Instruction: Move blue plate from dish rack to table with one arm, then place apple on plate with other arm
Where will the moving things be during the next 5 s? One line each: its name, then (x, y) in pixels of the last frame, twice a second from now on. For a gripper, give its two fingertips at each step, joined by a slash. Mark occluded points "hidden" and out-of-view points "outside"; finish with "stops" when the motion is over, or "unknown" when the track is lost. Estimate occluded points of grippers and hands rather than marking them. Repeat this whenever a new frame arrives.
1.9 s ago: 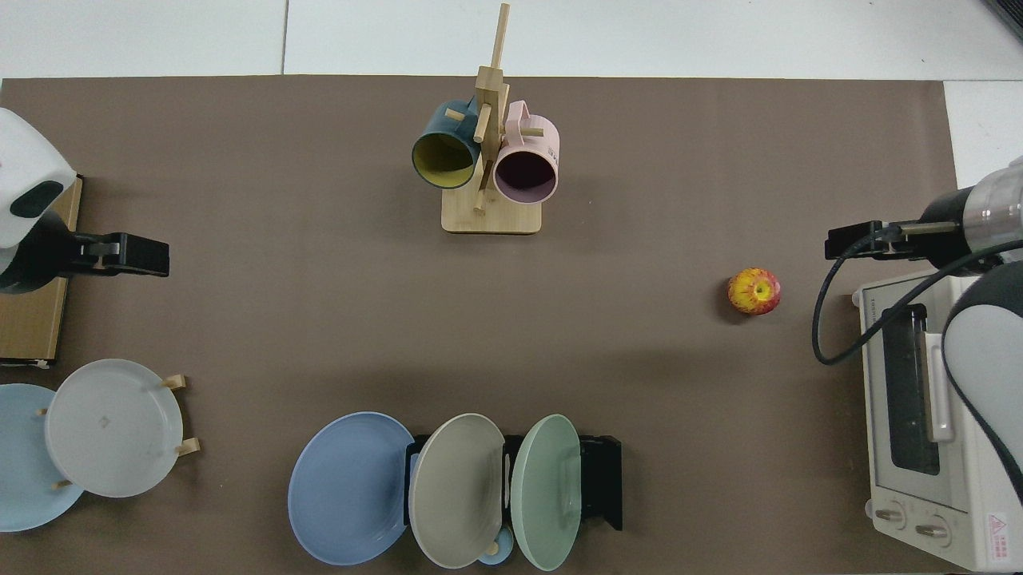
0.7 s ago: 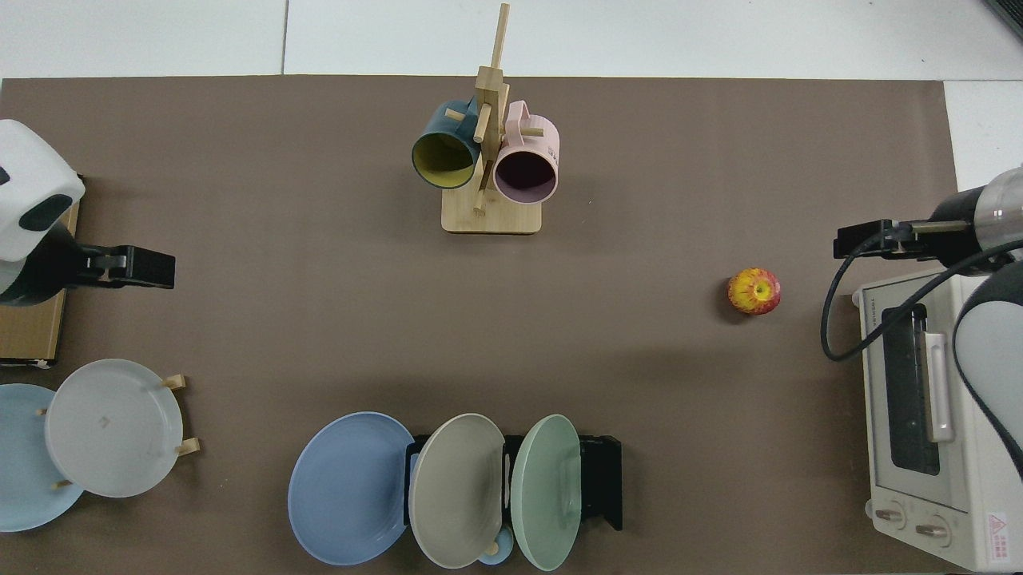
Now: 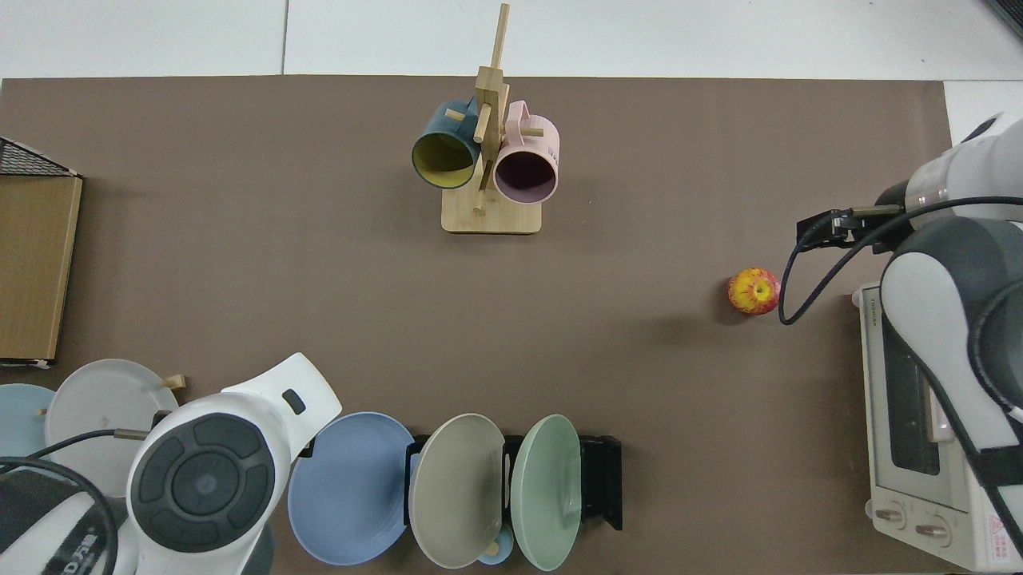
blue plate: (352, 489) (352, 489) (352, 489) (352, 489) (352, 485) (339, 465) (312, 368) (357, 306) (449, 304) (495, 319) (511, 332)
red and yellow apple: (754, 291) (754, 291) (754, 291) (754, 291) (754, 291) (754, 291) (754, 291) (761, 279) (773, 260) (783, 253) (785, 252)
robot's left gripper: (285, 430)/(201, 422) (311, 450)/(233, 447) (332, 469)/(259, 465) (331, 475)/(269, 470) (306, 468)/(298, 467) (294, 452)/(287, 452) (245, 356)/(238, 356) (291, 295)/(285, 296) (389, 301)/(384, 302) (447, 319)/(442, 320) (459, 334)/(454, 335)
robot's right gripper: (873, 247)/(803, 245) (821, 236)/(758, 237) (801, 252)/(742, 253) (786, 269)/(730, 271) (778, 282)/(724, 284) (774, 290)/(723, 292) (769, 290)/(727, 292) (775, 275)/(732, 276) (795, 255)/(749, 256) (805, 250)/(757, 251) (807, 247)/(759, 248)

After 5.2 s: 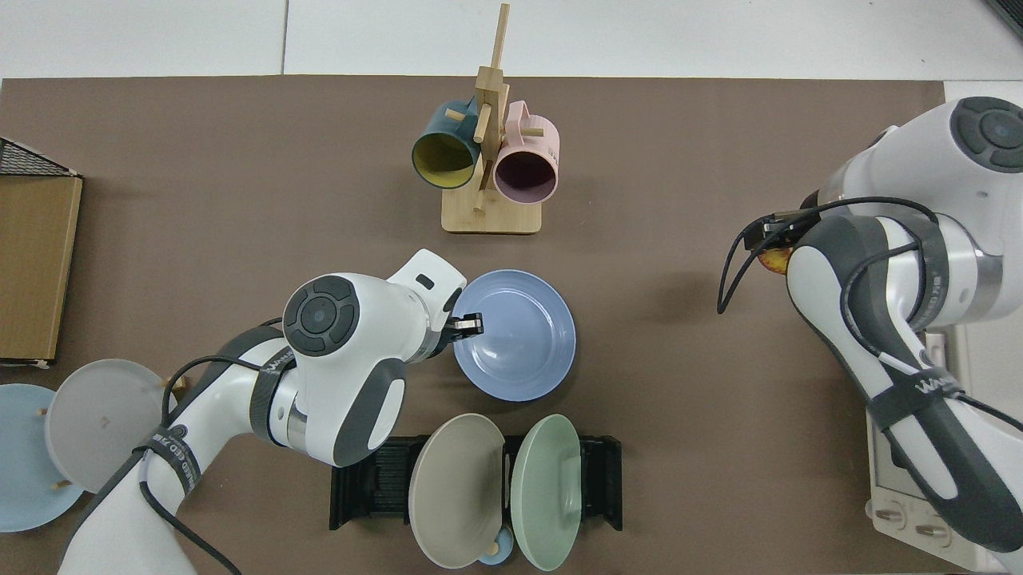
red and yellow apple: (783, 252) (772, 251) (740, 257) (662, 278) (585, 306) (544, 323) (522, 334) stops
robot's left gripper: (461, 334)/(455, 335) (471, 326)/(424, 334) (396, 296)/(335, 305) (276, 287)/(202, 287) (137, 305)/(55, 301) (131, 308)/(47, 301) (162, 307)/(78, 296) (162, 303)/(78, 292) (162, 299)/(78, 292) (172, 293)/(87, 288) (171, 292)/(85, 288)
robot's right gripper: (804, 247)/(756, 249) (799, 247)/(750, 249) (765, 253)/(716, 254) (685, 279)/(636, 275) (610, 308)/(564, 300) (563, 322)/(519, 313) (538, 337)/(495, 328) (549, 331)/(494, 318) (644, 273)/(583, 258) (802, 216)/(735, 217) (900, 227)/(824, 235)

